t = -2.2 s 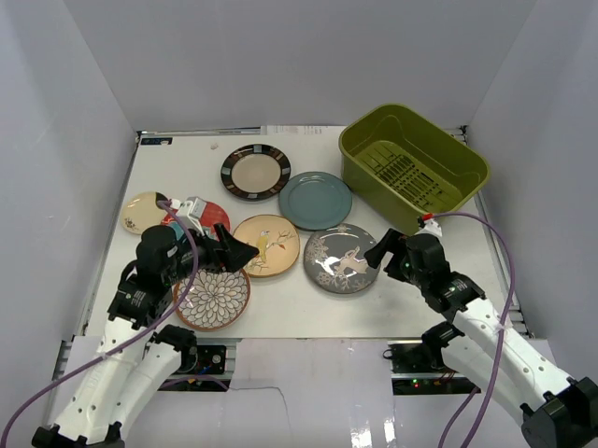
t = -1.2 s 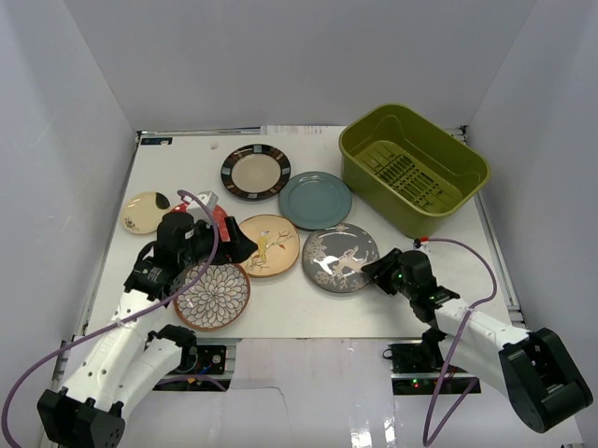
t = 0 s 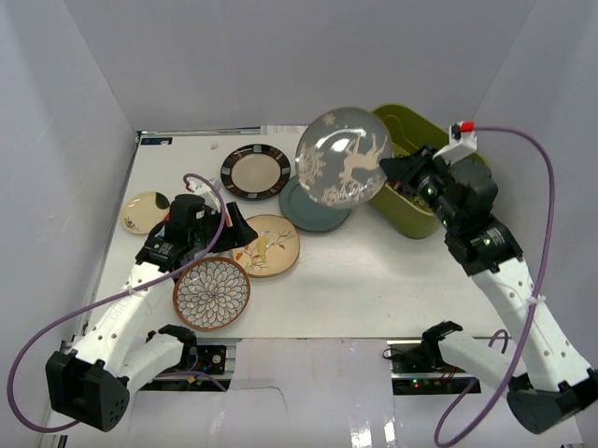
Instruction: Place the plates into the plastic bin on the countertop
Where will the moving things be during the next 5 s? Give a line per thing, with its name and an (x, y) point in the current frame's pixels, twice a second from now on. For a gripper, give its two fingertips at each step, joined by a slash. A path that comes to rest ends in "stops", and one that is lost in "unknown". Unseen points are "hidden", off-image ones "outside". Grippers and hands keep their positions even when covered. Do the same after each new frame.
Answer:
gray reindeer plate: (344, 158) (419, 147) (404, 175) (402, 182) stops
brown-rimmed petal pattern plate: (211, 293) (211, 293) (211, 293) (211, 293) (211, 293) (211, 293) (211, 293) (211, 293) (212, 293) (225, 301) (273, 253)
robot's left gripper: (235, 239)/(257, 234) (253, 244)/(271, 254) (255, 250)/(272, 261) (252, 248)/(271, 258) (237, 238)/(261, 244) (202, 220)/(231, 218) (196, 223)/(226, 218) (192, 224)/(222, 217) (192, 225)/(222, 217) (192, 225)/(222, 217) (185, 218)/(216, 210)
robot's right gripper: (384, 160)/(384, 160) (447, 145)/(448, 145) (427, 175)/(431, 179) (421, 159)/(446, 174) (373, 152)/(403, 158) (298, 285)/(320, 279) (272, 306)/(296, 303) (255, 310)/(278, 309) (234, 296)/(248, 296) (247, 294)/(247, 294) (286, 284)/(287, 283)

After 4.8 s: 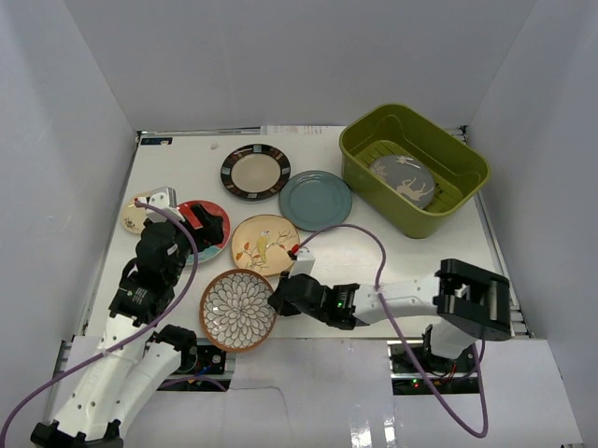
brown-rimmed petal pattern plate: (238, 310) (311, 192) (396, 154) (412, 168) (411, 180) stops
tan bird plate: (265, 245) (265, 245) (265, 245) (265, 245) (265, 245) (265, 245) (265, 245) (265, 245) (289, 248) (400, 118) (413, 167)
robot's left gripper: (190, 224)/(220, 216) (185, 221)/(215, 214) (213, 224)/(242, 223) (219, 226)/(248, 227) (218, 226)/(247, 226) (209, 226)/(238, 223) (201, 225)/(231, 220) (201, 225)/(231, 220) (200, 225)/(230, 219) (200, 225)/(230, 219) (205, 232)/(234, 224)
robot's right gripper: (269, 298)/(270, 298) (330, 205)/(331, 205) (446, 143)/(447, 144) (437, 174)/(438, 175) (431, 177)/(442, 186) (431, 154)/(458, 171) (313, 242)/(334, 245) (290, 245)/(300, 249) (313, 254)/(314, 254) (426, 133)/(427, 133) (436, 173)/(437, 174)

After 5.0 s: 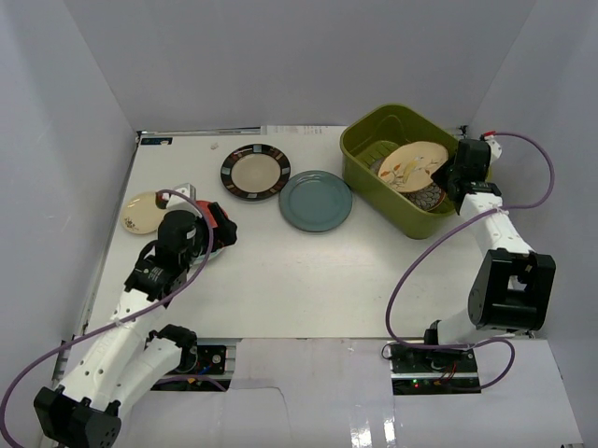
tan bird plate: (413, 167) (409, 179) stops
red and teal flower plate: (193, 231) (193, 231) (193, 231) (194, 231) (197, 231) (216, 236) (243, 242) (254, 238) (266, 233) (313, 190) (393, 165)
robot's left gripper: (205, 232)/(234, 224) (202, 259)/(223, 241) (185, 276)/(198, 252) (187, 266)/(191, 257) (188, 262)/(190, 256) (197, 255)/(198, 253) (212, 251)/(213, 250) (221, 245)/(222, 243) (230, 242)/(232, 241) (221, 218)/(242, 214) (221, 241)/(244, 239)
robot's right gripper: (436, 173)/(437, 174) (421, 163)/(442, 183) (376, 160)/(398, 168) (305, 224)/(326, 219) (315, 240)/(338, 244) (289, 250)/(306, 254) (270, 247)/(286, 251) (277, 247)/(294, 250) (291, 244)/(292, 244) (343, 191)/(344, 191) (437, 158)/(438, 160)

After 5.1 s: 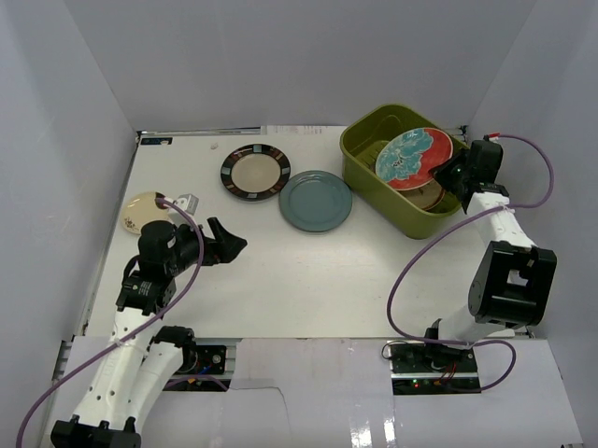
red and teal flower plate: (414, 159) (410, 166) (411, 179) stops
dark-rimmed beige plate: (255, 172) (255, 172) (255, 172) (255, 172) (245, 176) (234, 187) (273, 209) (304, 204) (383, 154) (419, 164) (428, 179)
robot's left gripper: (222, 241)/(245, 241) (230, 244)/(252, 239) (237, 239)/(254, 223) (233, 207)/(244, 190) (234, 182)/(234, 182) (211, 190)/(211, 190) (241, 218)/(241, 218) (243, 227)/(248, 219) (254, 233)/(262, 222) (268, 227)/(283, 211) (277, 214)/(294, 201)
robot's right gripper: (431, 170)/(432, 171) (421, 167)/(436, 182) (434, 151)/(459, 170) (326, 210)/(348, 207) (314, 231)/(336, 226) (293, 237)/(313, 232) (302, 207)/(322, 207) (319, 201)/(319, 201) (435, 140)/(435, 141) (448, 169)/(449, 170) (450, 159)/(467, 181)

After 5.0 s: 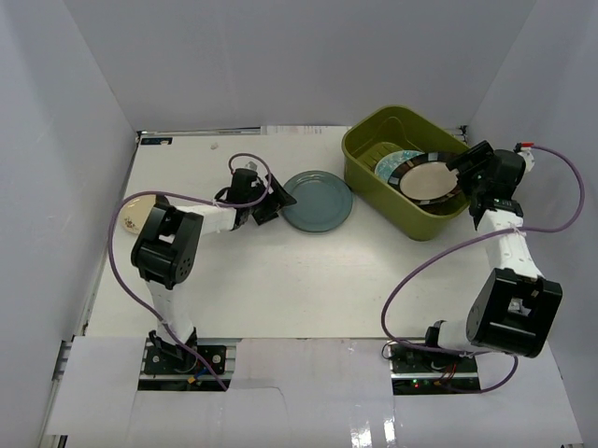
dark-rimmed beige plate: (428, 179) (414, 175) stops
plain blue-green plate: (316, 201) (317, 200) (304, 207) (291, 217) (308, 218) (322, 209) (381, 154) (419, 165) (419, 171) (419, 176) (418, 176)
robot's left gripper: (277, 214)/(294, 201) (287, 204)/(287, 204) (275, 208)/(275, 208) (262, 212)/(262, 212) (270, 213)/(270, 213) (270, 215)/(274, 213) (228, 219)/(253, 216) (213, 229)/(238, 215) (187, 241)/(202, 216) (154, 255)/(157, 227) (148, 240)/(148, 216)
robot's right gripper: (450, 159)/(467, 181) (425, 170)/(448, 187) (423, 175)/(448, 190) (380, 168)/(403, 173) (342, 214)/(358, 210) (344, 215)/(344, 215) (421, 152)/(422, 152) (439, 172)/(440, 174) (432, 154)/(458, 170) (420, 153)/(451, 164) (397, 163)/(428, 169)

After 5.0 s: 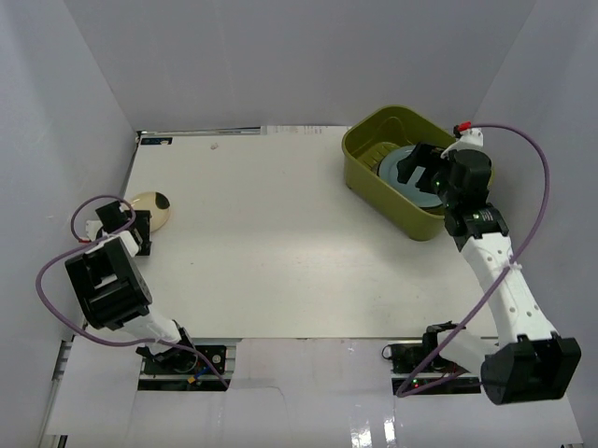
small cream plate: (146, 213) (146, 208) (146, 207) (154, 198) (190, 204) (239, 204) (259, 218) (272, 223) (296, 203) (427, 147) (423, 176)
robot's left gripper: (148, 242)/(148, 217) (147, 230)/(147, 219) (145, 230)/(147, 212) (148, 219)/(148, 219) (178, 223)/(178, 223) (221, 222)/(221, 222) (236, 231)/(236, 231) (246, 232)/(246, 232) (240, 234)/(255, 226) (242, 244)/(256, 247) (245, 247)/(258, 251)
robot's right gripper: (399, 163)/(430, 170) (380, 171)/(408, 173) (375, 173)/(402, 175) (366, 177)/(392, 177) (319, 201)/(344, 196) (298, 209)/(322, 204) (288, 213)/(312, 209) (285, 210)/(308, 204) (321, 188)/(322, 188) (453, 155)/(453, 155) (442, 157)/(465, 176)

